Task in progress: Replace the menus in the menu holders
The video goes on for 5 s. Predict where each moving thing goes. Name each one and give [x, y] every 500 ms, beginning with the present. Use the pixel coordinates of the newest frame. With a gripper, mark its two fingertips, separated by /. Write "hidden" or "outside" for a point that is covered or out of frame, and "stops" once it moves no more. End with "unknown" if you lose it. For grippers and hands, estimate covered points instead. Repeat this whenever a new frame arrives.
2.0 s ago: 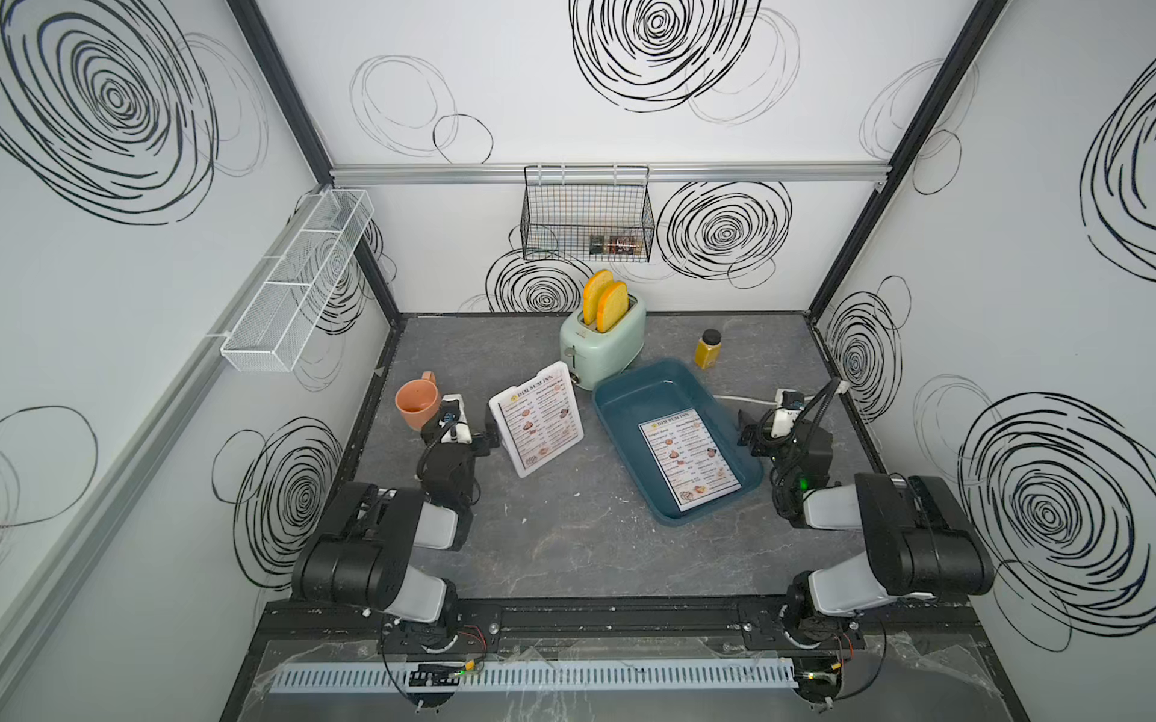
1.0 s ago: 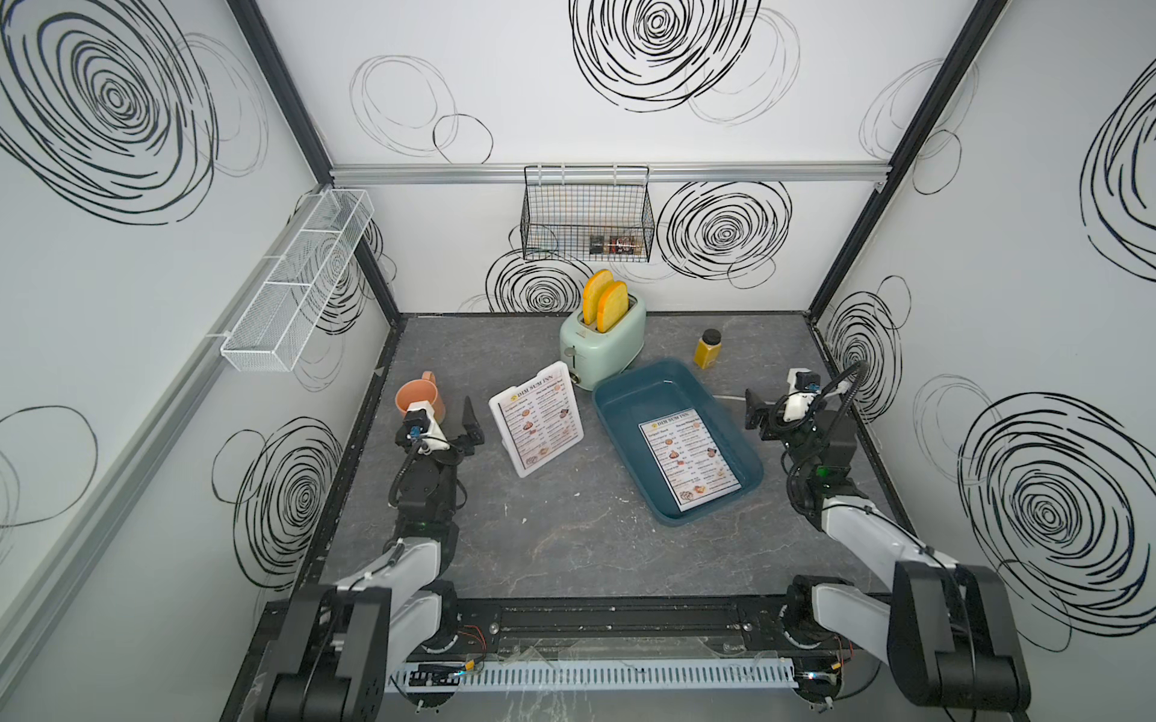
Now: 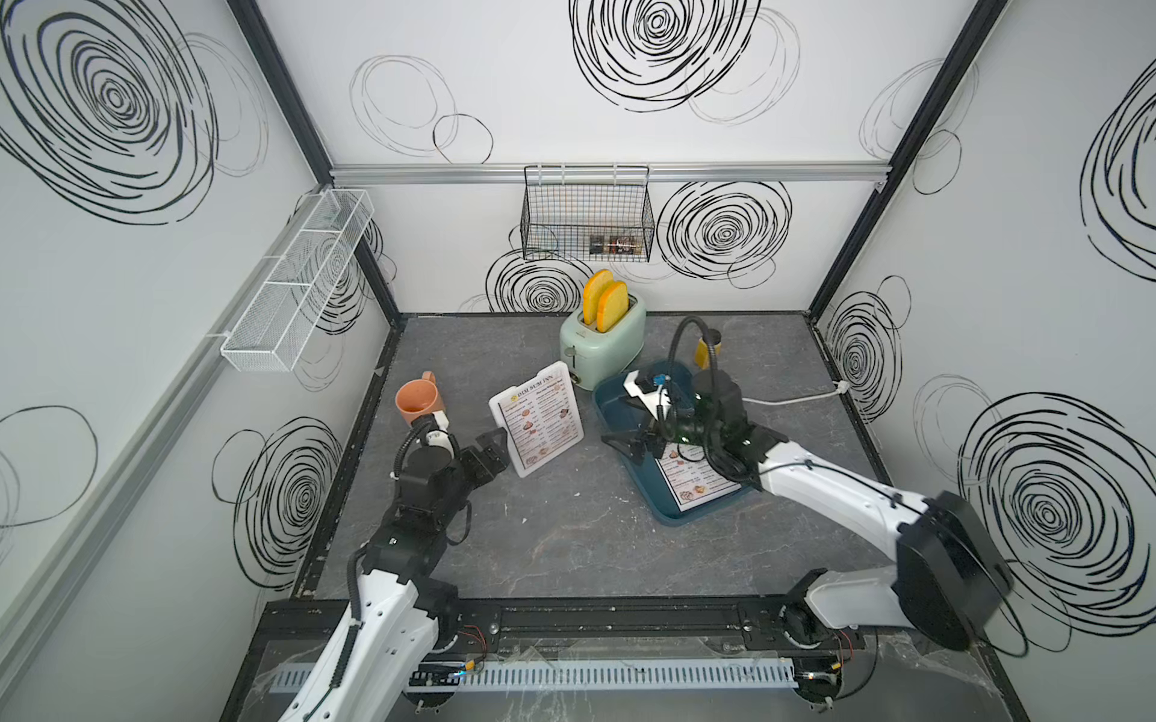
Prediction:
white menu holder: [536, 421] [536, 421] [535, 422] [532, 433] [539, 450] [541, 451] [544, 451] stops
printed paper menu: [538, 417] [538, 417] [537, 420] [533, 431] [532, 444] [532, 446] [537, 446] [542, 446] stops
robot's left gripper: [475, 445]/[505, 428] [494, 442]/[518, 430] [496, 435]/[518, 423] [492, 429]/[510, 419] [497, 427]/[517, 418] [495, 430]/[513, 420] [531, 462]/[547, 455] [526, 457]/[544, 450] [529, 448]/[548, 440] stops
robot's right gripper: [603, 437]/[620, 400] [567, 417]/[578, 380] [559, 419]/[565, 384] [561, 444]/[560, 412] [553, 485]/[548, 448] [565, 407]/[581, 400] [543, 421]/[557, 421] [547, 401]/[561, 399] [541, 416]/[554, 414] stops

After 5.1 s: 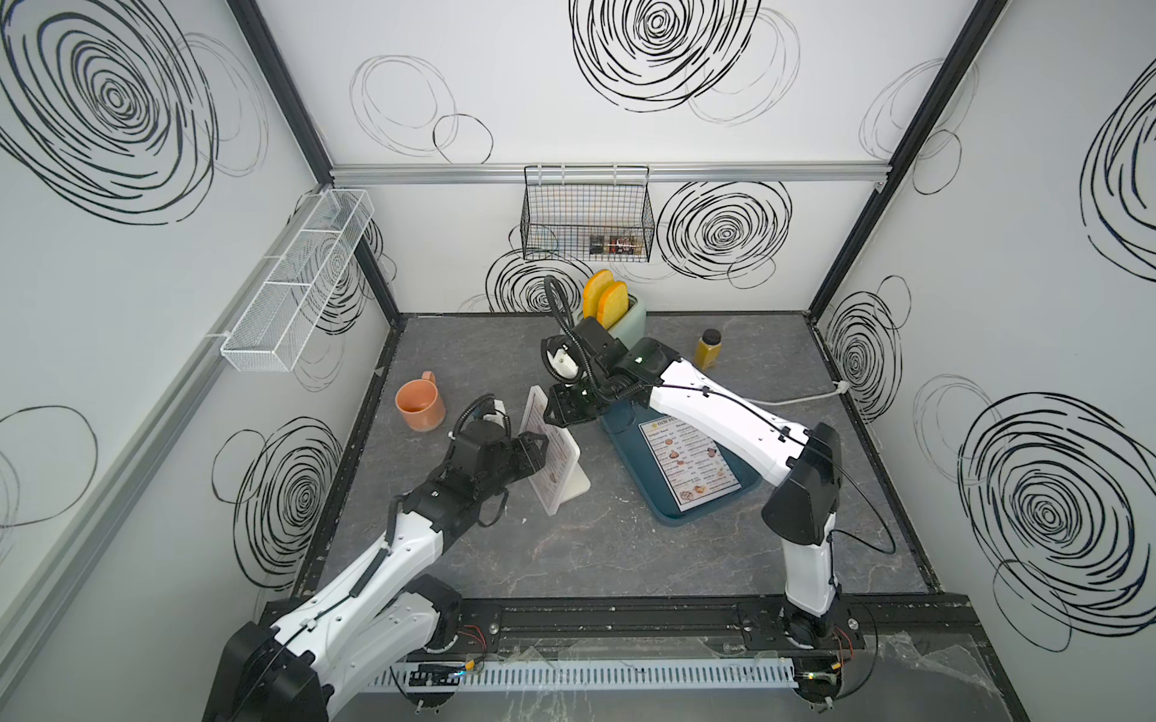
printed paper menu: [547, 446] [549, 446] [551, 444] [551, 438] [554, 421] [577, 380] [623, 421] [642, 473] [561, 555] [502, 555] [486, 543]
robot's left gripper: [531, 443]/[549, 435] [532, 440]/[551, 432] [532, 440]/[551, 432] [532, 440]/[551, 432] [532, 440]/[551, 432] [525, 445]/[545, 437] [529, 477]/[542, 470] [568, 471]/[583, 464] [402, 408]/[422, 387] [360, 412]/[385, 387] [364, 419]/[390, 395]
robot's right gripper: [545, 419]/[556, 417] [544, 419]/[555, 418] [557, 397]/[570, 397] [554, 415]/[557, 415] [552, 390]/[553, 390] [591, 370]/[591, 370] [647, 436]/[648, 435] [658, 475]/[658, 474] [576, 581]/[576, 580] [506, 495]/[506, 495] [491, 502]/[493, 484]

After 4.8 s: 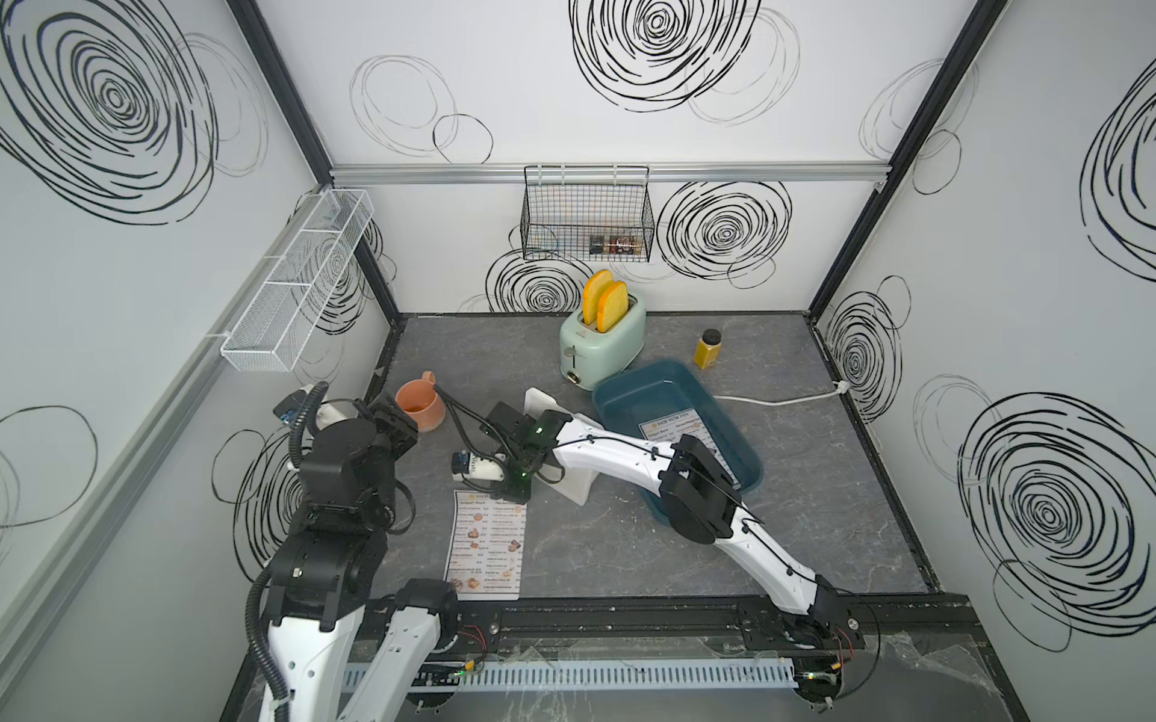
dark-bordered paper menu: [690, 458] [690, 458] [690, 458] [692, 458] [694, 458] [687, 458] [682, 458] [664, 464] [659, 466] [665, 454] [706, 426]
robot's left gripper: [362, 418]/[388, 394] [372, 419]/[401, 392] [497, 397]/[526, 386] [650, 479]/[694, 493] [649, 495]/[691, 503] [652, 485]/[681, 487] [654, 487]/[677, 489] [655, 478]/[673, 479] [654, 475]/[674, 477] [652, 472]/[676, 476] [657, 437]/[700, 446]
robot's right gripper: [494, 496]/[494, 496] [487, 492]/[495, 458] [687, 395]/[713, 390] [696, 438]/[726, 444] [698, 450]/[734, 454] [675, 457]/[709, 461] [685, 443]/[718, 448] [660, 451]/[685, 458] [657, 459]/[674, 472] [674, 456]/[676, 458] [714, 419]/[714, 419]

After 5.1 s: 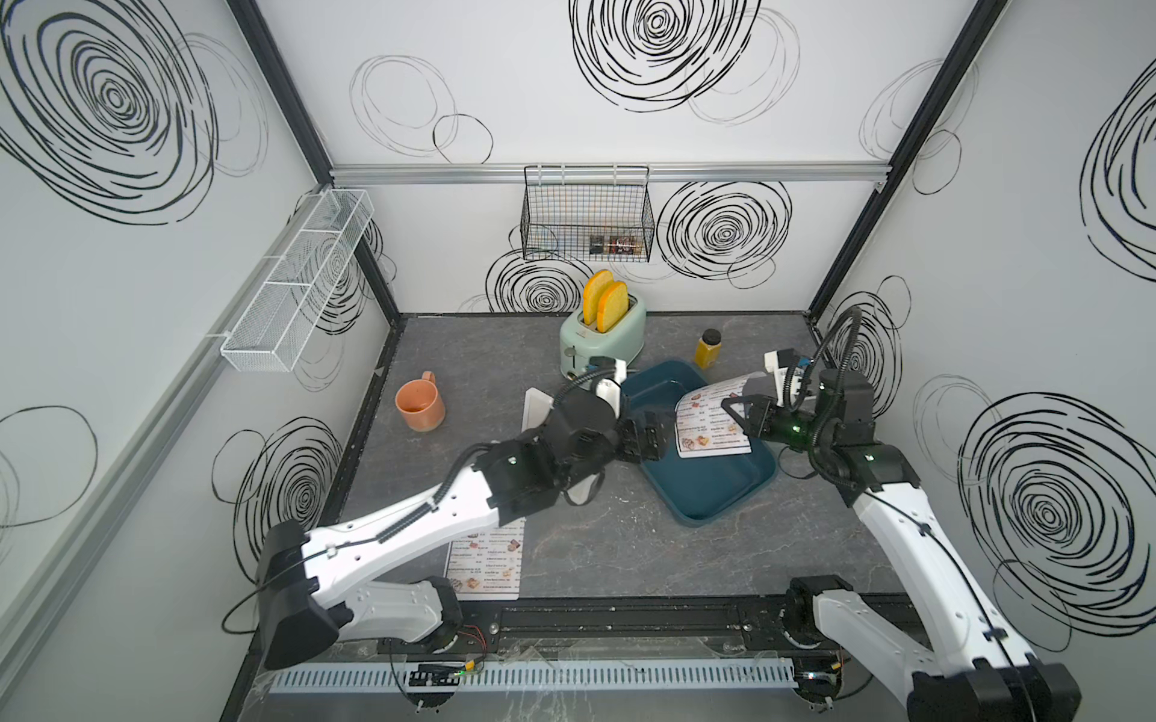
dark-bordered paper menu: [721, 417] [668, 352] [648, 345] [639, 358] [650, 371] [653, 379] [647, 374] [641, 377] [637, 380] stops
robot's left gripper: [635, 411]/[677, 415] [583, 362]/[599, 364] [601, 373]/[599, 376] [603, 371]/[603, 372] [612, 390]/[612, 390] [617, 401]/[617, 402] [536, 401]/[557, 395] [529, 451]/[551, 436] stops
robot's right gripper: [722, 404]/[722, 404] [690, 349]/[690, 349] [668, 329]/[668, 329] [666, 340]/[666, 339] [684, 351]/[683, 348] [684, 364]/[683, 364] [659, 381]/[659, 381] [648, 382]/[648, 382] stops

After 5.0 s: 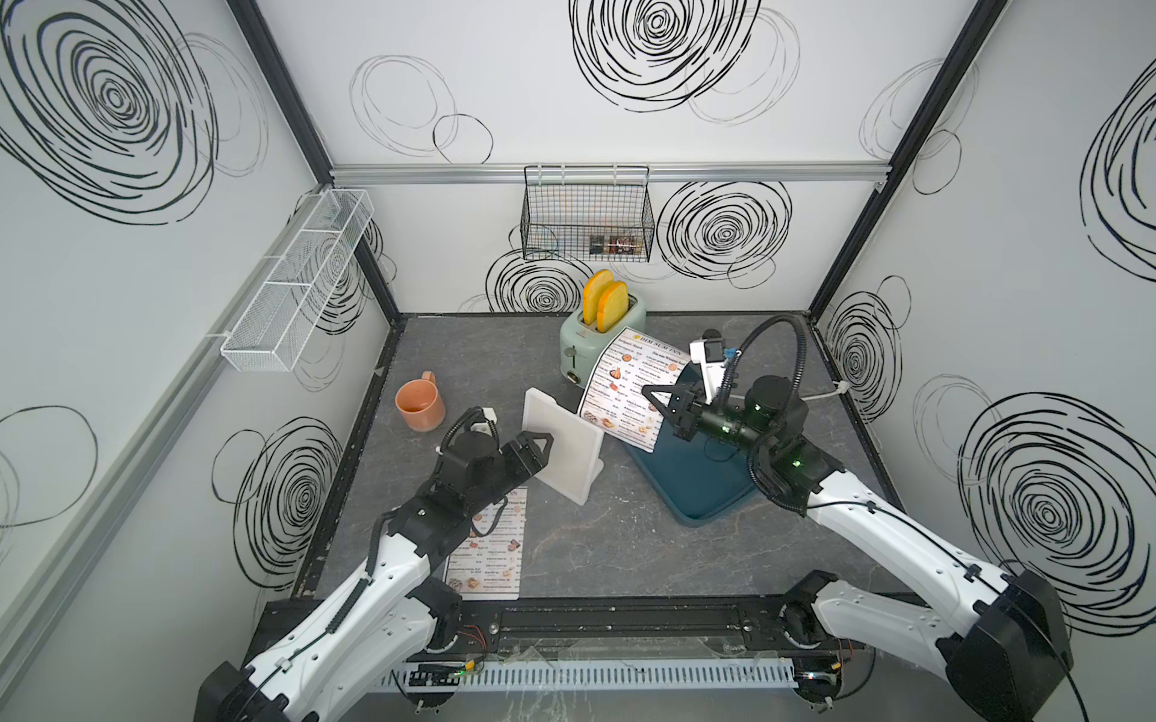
dark-bordered paper menu: [632, 388] [638, 403] [639, 397] [625, 387] [603, 380] [577, 377] [571, 387] [569, 393] [570, 393] [569, 398] [567, 404]
robot's right gripper: [643, 389]/[644, 389] [651, 392]/[651, 392] [651, 393]/[651, 393] [637, 384]/[637, 383] [616, 371]/[616, 371] [584, 372]/[585, 372] [579, 369]/[580, 368] [578, 388]/[582, 385] stops

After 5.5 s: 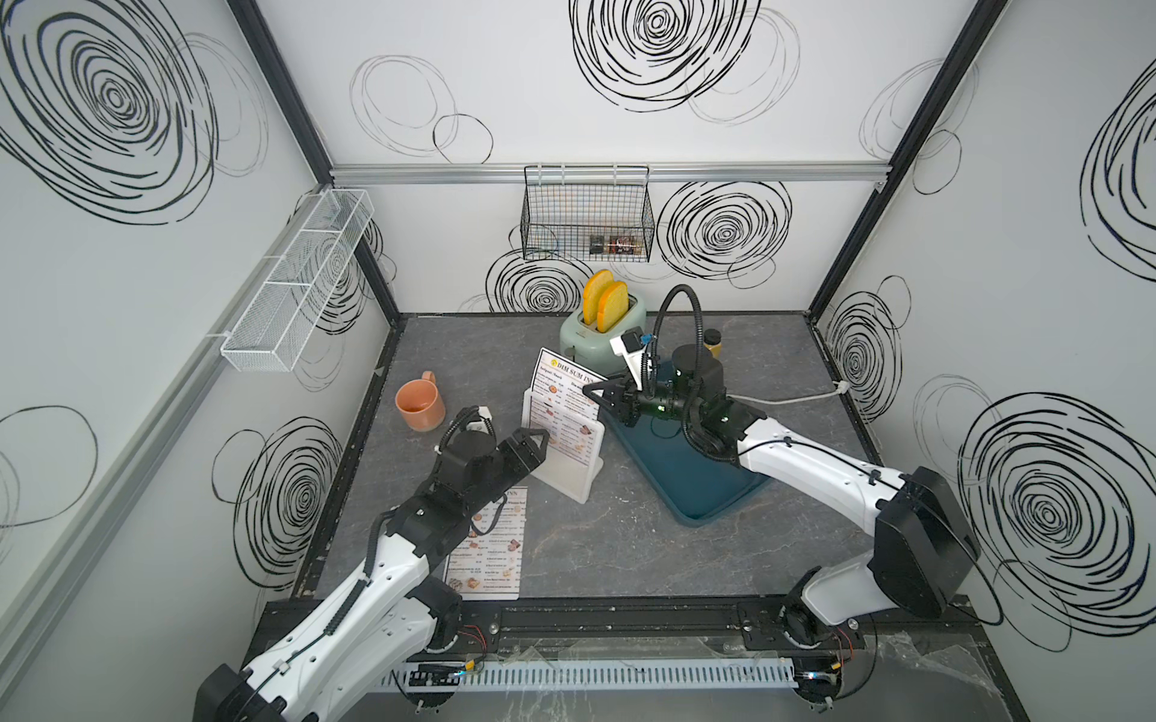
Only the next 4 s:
dark-bordered paper menu: [565, 410] [565, 423] [565, 429] [565, 433] [563, 436] stops
robot's left gripper: [528, 448]/[548, 430] [518, 426]/[540, 409] [536, 378]/[555, 364] [563, 375]/[580, 363] [574, 371]/[590, 361] [575, 386]/[591, 377] [569, 398]/[587, 388] [547, 362]/[572, 349] [473, 426]/[496, 407]
robot's right gripper: [583, 390]/[588, 385] [581, 407]/[583, 404] [579, 414]/[584, 406] [577, 411]/[580, 408] [594, 400]/[609, 384] [622, 399]/[641, 385] [625, 405]/[643, 392] [600, 444]/[617, 425] [580, 444]/[589, 434]

